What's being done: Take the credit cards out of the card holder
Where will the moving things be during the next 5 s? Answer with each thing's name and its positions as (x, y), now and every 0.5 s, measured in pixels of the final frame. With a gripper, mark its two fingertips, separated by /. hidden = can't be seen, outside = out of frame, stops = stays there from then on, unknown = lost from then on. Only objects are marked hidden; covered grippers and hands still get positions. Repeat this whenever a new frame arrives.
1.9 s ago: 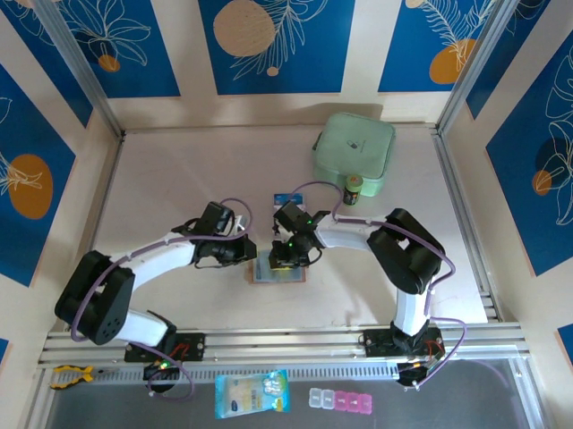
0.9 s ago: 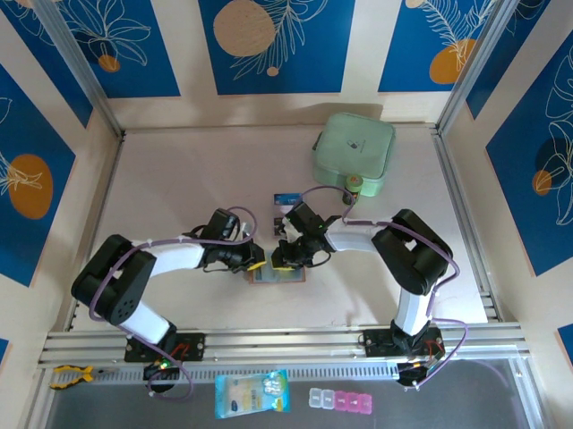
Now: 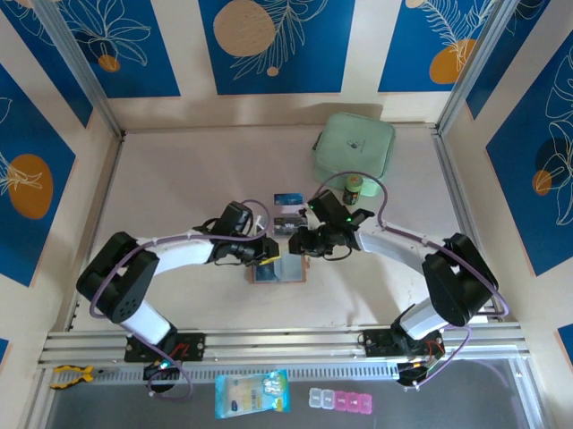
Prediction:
robot's left gripper: (278, 253)/(282, 251) (289, 257)/(296, 254) (292, 251)/(300, 247) (273, 248)/(278, 246) (260, 256)/(263, 255) (258, 259)/(258, 259) stops
robot's right gripper: (298, 243)/(304, 244) (312, 242)/(319, 243) (313, 243)/(319, 244) (297, 247)/(303, 247) (289, 258)/(294, 258) (288, 260)/(294, 260) (282, 255)/(287, 255) (277, 257)/(283, 257) (275, 259)/(280, 259) (279, 258)/(285, 258) (278, 257)/(284, 256)

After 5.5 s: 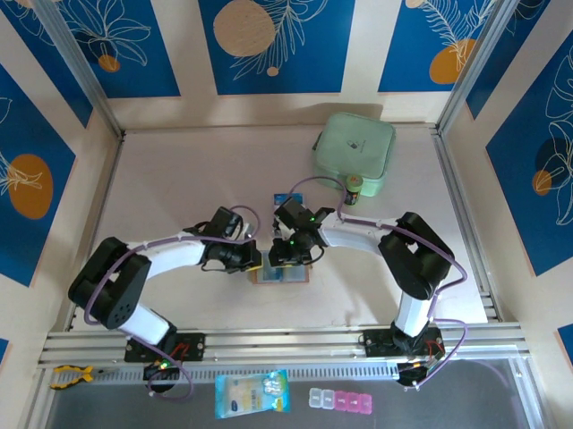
blue credit card: (272, 265) (272, 265) (272, 265) (273, 265) (274, 265) (275, 265) (278, 265) (281, 263) (285, 260) (289, 253) (291, 242)
robot's right gripper: (280, 256)/(287, 256) (282, 257)/(290, 257) (282, 259)/(291, 258) (282, 259)/(290, 260) (283, 259)/(291, 259) (284, 258)/(291, 259) (285, 256)/(290, 256) (288, 254)/(290, 254) (294, 253)/(295, 253) (297, 253)/(298, 253) (305, 231)/(306, 231)

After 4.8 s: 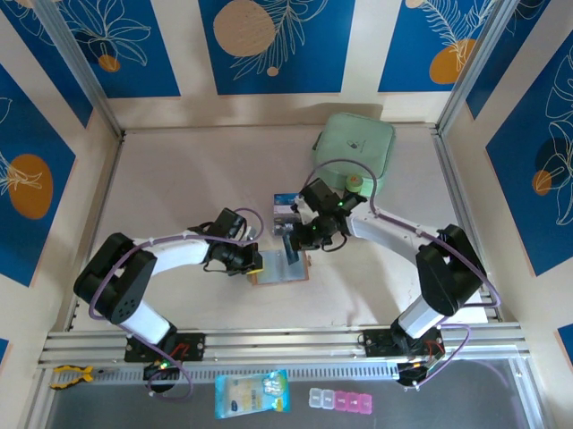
blue credit card: (291, 248) (291, 232) (292, 215) (292, 196) stops
robot's left gripper: (264, 264)/(264, 264) (264, 263)/(265, 262) (263, 258)/(265, 258) (259, 255)/(262, 254) (257, 257)/(260, 256) (242, 252)/(253, 249) (199, 237)/(230, 232) (166, 212)/(199, 209) (159, 209)/(191, 207) (164, 199)/(196, 198) (170, 200)/(201, 201)
robot's right gripper: (302, 240)/(303, 240) (309, 224)/(309, 224) (309, 207)/(309, 207) (308, 188)/(308, 188) (308, 190)/(308, 187) (310, 191)/(312, 183) (320, 214)/(339, 190) (354, 215)/(383, 207) (376, 199)/(407, 201) (372, 199)/(402, 201) (372, 198)/(401, 200)

